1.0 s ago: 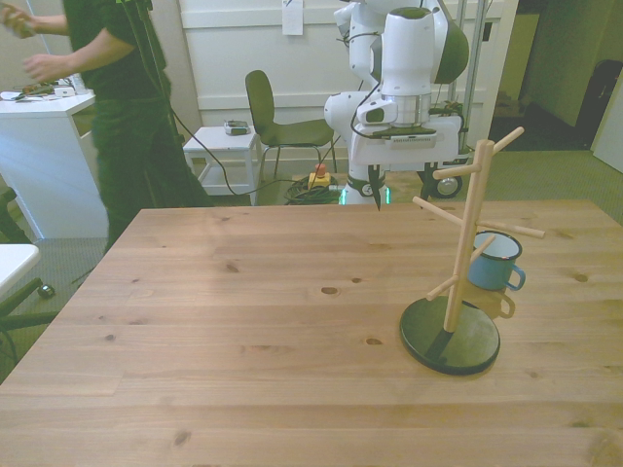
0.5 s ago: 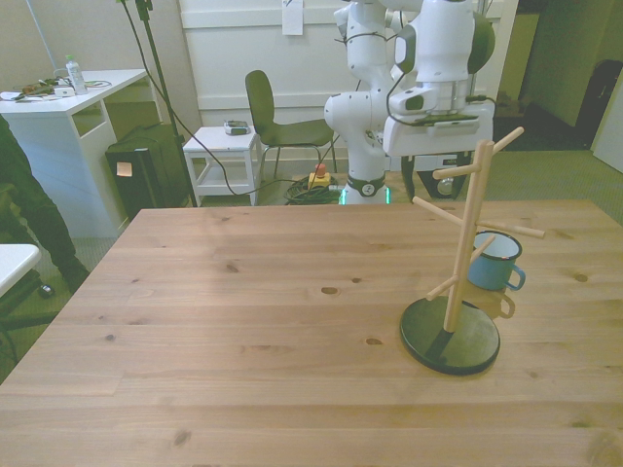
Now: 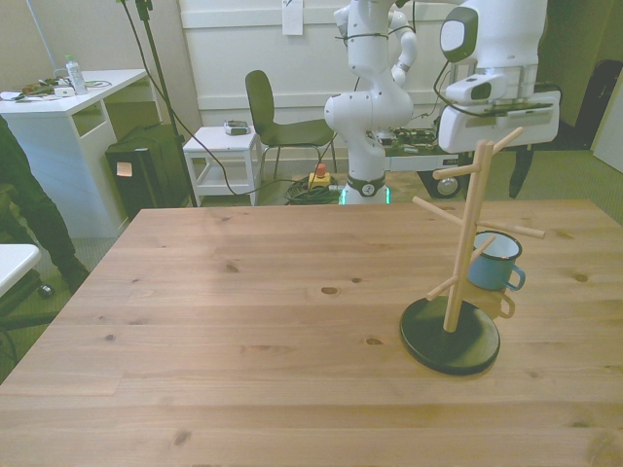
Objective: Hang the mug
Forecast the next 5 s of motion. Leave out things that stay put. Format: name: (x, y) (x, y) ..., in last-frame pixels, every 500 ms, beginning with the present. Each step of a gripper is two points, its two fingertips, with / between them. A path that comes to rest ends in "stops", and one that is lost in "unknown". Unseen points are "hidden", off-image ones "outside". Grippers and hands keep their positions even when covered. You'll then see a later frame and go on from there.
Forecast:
blue enamel mug: (494, 261) (494, 261) (494, 261) (494, 261) (494, 261) (494, 260) (495, 241) (500, 195) (483, 143) (456, 116) (477, 111)
robot gripper: (468, 201)/(512, 198) (491, 236)/(532, 232) (500, 251)/(540, 245) (505, 262)/(541, 256) (509, 263)/(529, 259) (509, 262)/(517, 261) (510, 240)/(515, 239) (513, 192)/(519, 191) (496, 133)/(502, 132) (471, 102)/(478, 101) (492, 94)/(498, 93)

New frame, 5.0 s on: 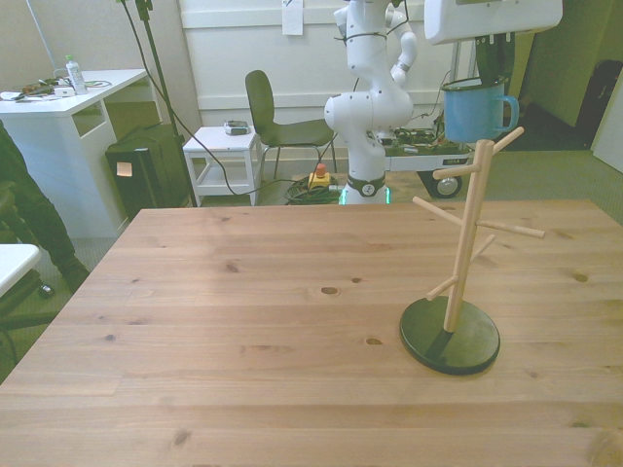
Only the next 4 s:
blue enamel mug: (477, 111) (470, 113) (475, 117) (478, 122) (487, 120) (482, 122) (474, 129) (465, 137) (458, 145)
robot gripper: (492, 94)/(498, 93) (485, 98)/(492, 97) (490, 102)/(497, 101) (493, 108)/(499, 107) (502, 106)/(509, 105) (498, 107)/(505, 106) (490, 116)/(497, 115) (483, 125)/(490, 125) (476, 130)/(484, 129)

